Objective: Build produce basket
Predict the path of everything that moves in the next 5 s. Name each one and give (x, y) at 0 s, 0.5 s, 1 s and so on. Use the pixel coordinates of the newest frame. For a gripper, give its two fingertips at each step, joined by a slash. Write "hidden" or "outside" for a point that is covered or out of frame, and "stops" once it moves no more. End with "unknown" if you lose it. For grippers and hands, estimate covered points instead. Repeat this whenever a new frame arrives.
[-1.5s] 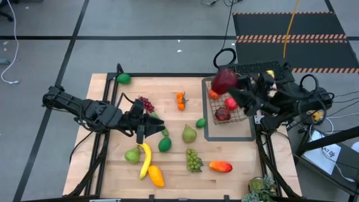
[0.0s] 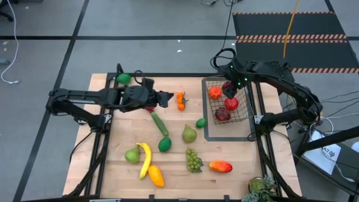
dark red apple: (229, 89) (229, 92) (229, 95) (229, 97) (229, 97) (229, 97) hidden hidden hidden (229, 97) (229, 97)
bright green pear: (132, 155) (132, 155) (132, 155) (132, 155) (132, 155) (132, 155) (132, 155) (132, 155) (130, 154) (126, 151) (128, 147)
robot's left gripper: (169, 93)/(174, 94) (173, 103)/(177, 105) (155, 121)/(159, 125) (126, 129)/(131, 134) (128, 143)/(135, 146) (132, 143)/(141, 147) (134, 144)/(140, 147) (138, 147)/(142, 150) (138, 148)/(140, 149) (138, 147)/(138, 147) (142, 147)/(142, 147)
robot's right gripper: (225, 92)/(231, 85) (224, 88)/(232, 78) (220, 88)/(231, 86) (203, 91)/(211, 90) (198, 108)/(206, 102) (203, 104)/(208, 95) (208, 113)/(210, 102) (208, 112)/(210, 101) (206, 106)/(210, 97) (201, 97)/(206, 90) (200, 94)/(206, 90)

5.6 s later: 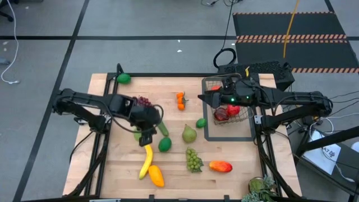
bright green pear: (141, 134) (156, 112) (171, 85) (175, 59) (172, 42) (169, 38) (168, 48) (163, 48) (160, 48) (166, 52) (167, 40)
robot's left gripper: (156, 133)/(156, 133) (166, 108)/(166, 108) (177, 73)/(177, 73) (176, 40)/(176, 40) (164, 17)/(164, 17) (163, 22)/(163, 22) (160, 43)/(160, 43) (152, 50)/(152, 50) (149, 51)/(149, 51) (163, 41)/(163, 41) (164, 23)/(164, 23)
robot's right gripper: (198, 96)/(204, 93) (199, 103)/(205, 98) (210, 100)/(215, 91) (222, 88)/(229, 76) (223, 88)/(229, 75) (219, 86)/(226, 74) (210, 79)/(215, 79) (196, 84)/(200, 85) (194, 85)/(197, 85) (205, 79)/(208, 75) (221, 69)/(227, 61)

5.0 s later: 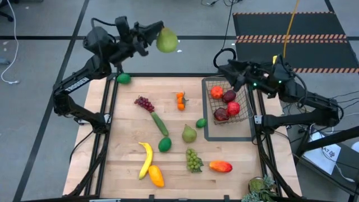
bright green pear: (167, 40) (178, 56) (189, 71) (201, 87) (200, 86) (202, 86) (207, 88) (214, 89) (223, 91) (220, 99) (219, 101)
robot's left gripper: (164, 23)/(164, 23) (173, 32)/(173, 32) (195, 55)/(195, 55) (207, 74)/(207, 74) (207, 72)/(207, 72) (206, 73)/(206, 73) (204, 71)/(207, 75) (185, 74)/(191, 79) (179, 82)/(184, 86) (180, 84)/(184, 86) (180, 87)/(185, 90)
robot's right gripper: (221, 69)/(227, 61) (225, 63)/(235, 53) (221, 74)/(218, 68) (208, 80)/(207, 69) (201, 85)/(200, 74) (201, 86)/(200, 78) (205, 85)/(204, 78) (211, 87)/(213, 81) (218, 88)/(223, 84) (216, 98)/(221, 94) (215, 96)/(223, 91)

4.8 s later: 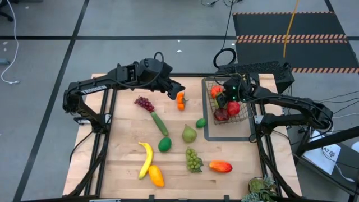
robot's left gripper: (181, 85)/(185, 88) (179, 100)/(183, 102) (177, 120)/(182, 120) (176, 120)/(184, 120) (162, 97)/(164, 98) (139, 103)/(141, 105) (138, 110)/(139, 112) (138, 111)/(139, 113) (138, 111)/(139, 113) (138, 107)/(140, 109) (138, 107)/(140, 109)
robot's right gripper: (215, 96)/(221, 92) (215, 96)/(222, 91) (221, 95)/(225, 90) (221, 91)/(223, 85) (193, 101)/(199, 100) (173, 117)/(182, 117) (175, 126)/(186, 124) (180, 126)/(190, 123) (182, 130)/(192, 126) (182, 129)/(192, 124) (186, 132)/(194, 128)

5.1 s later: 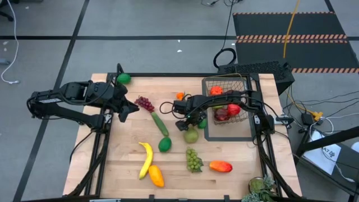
olive green pear: (191, 135) (194, 139) (194, 139) (195, 139) (196, 140) (197, 140) (193, 139) (191, 132) (195, 116) (207, 102) (219, 95)
robot's left gripper: (138, 107)/(140, 109) (138, 107)/(140, 109) (138, 107)/(140, 110) (138, 107)/(140, 110) (138, 107)/(140, 109) (138, 107)/(140, 109) (138, 107)/(139, 109) (139, 105)/(140, 108) (145, 108)/(147, 110) (159, 99)/(161, 101) (169, 97)/(172, 98)
robot's right gripper: (186, 132)/(193, 128) (185, 132)/(188, 130) (183, 131)/(186, 130) (184, 132)/(189, 128) (187, 135)/(191, 132) (190, 133)/(191, 133) (185, 132)/(185, 132) (181, 123)/(181, 123) (187, 102)/(187, 102) (197, 89)/(197, 89) (213, 79)/(213, 79)

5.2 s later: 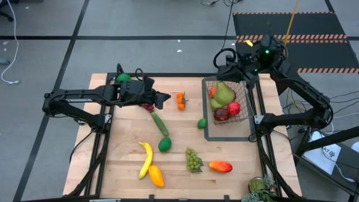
dark red apple: (229, 96) (229, 96) (229, 96) (229, 96) (229, 96) (229, 96) (229, 96) (229, 96) (229, 96) (229, 96) (231, 103)
olive green pear: (223, 93) (221, 87) (220, 80) (220, 78) (220, 78) (221, 78) (223, 81) (226, 83) (228, 84) (229, 84) (229, 89)
robot's left gripper: (169, 95)/(171, 96) (167, 93)/(169, 94) (162, 93)/(163, 94) (150, 83)/(151, 85) (151, 82)/(152, 83) (156, 83)/(158, 84) (164, 90)/(166, 91) (165, 92)/(167, 94) (165, 96)/(167, 97) (165, 98)/(167, 99) (166, 93)/(168, 93)
robot's right gripper: (218, 78)/(218, 78) (223, 73)/(223, 73) (222, 70)/(222, 70) (223, 69)/(223, 69) (224, 69)/(224, 69) (222, 67)/(222, 67) (221, 68)/(221, 68) (220, 71)/(221, 71) (220, 72)/(220, 72) (224, 72)/(225, 71) (225, 79)/(226, 78)

